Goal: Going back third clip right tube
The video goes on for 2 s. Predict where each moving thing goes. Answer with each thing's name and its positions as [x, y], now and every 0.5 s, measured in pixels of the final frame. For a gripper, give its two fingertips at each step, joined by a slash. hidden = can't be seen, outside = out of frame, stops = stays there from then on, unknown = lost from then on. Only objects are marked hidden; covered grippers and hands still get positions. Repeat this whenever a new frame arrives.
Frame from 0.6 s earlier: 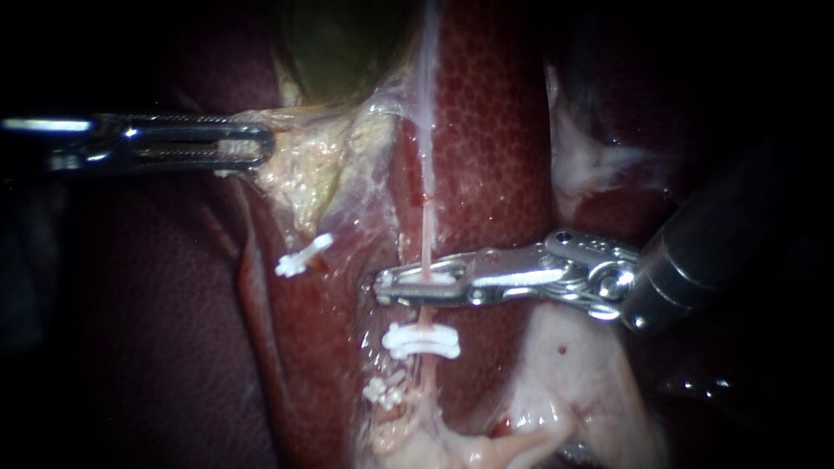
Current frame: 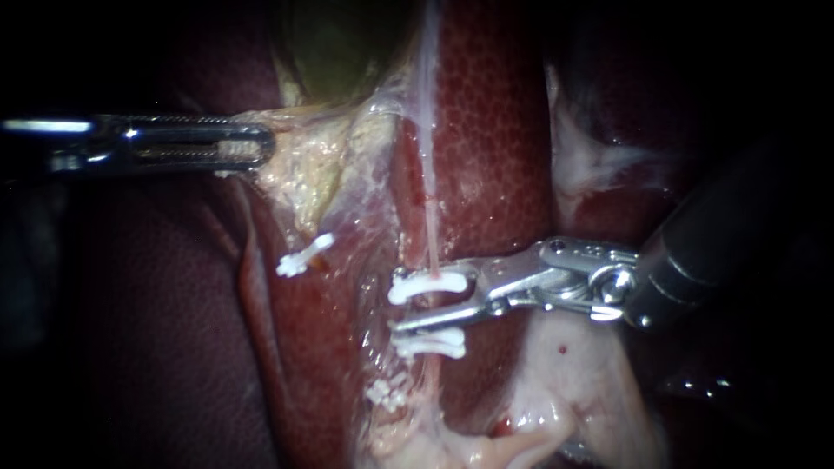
green gallbladder: [336, 94] [336, 94] [336, 94] [341, 100] [348, 107]
left gripper: [275, 138]/[271, 155] [275, 138]/[271, 155] [274, 139]/[271, 156] [286, 148]/[282, 165] [305, 162]/[301, 177]
right gripper: [395, 272]/[391, 327] [397, 251]/[401, 315] [464, 230]/[465, 303] [509, 219]/[513, 297] [508, 224]/[512, 301]

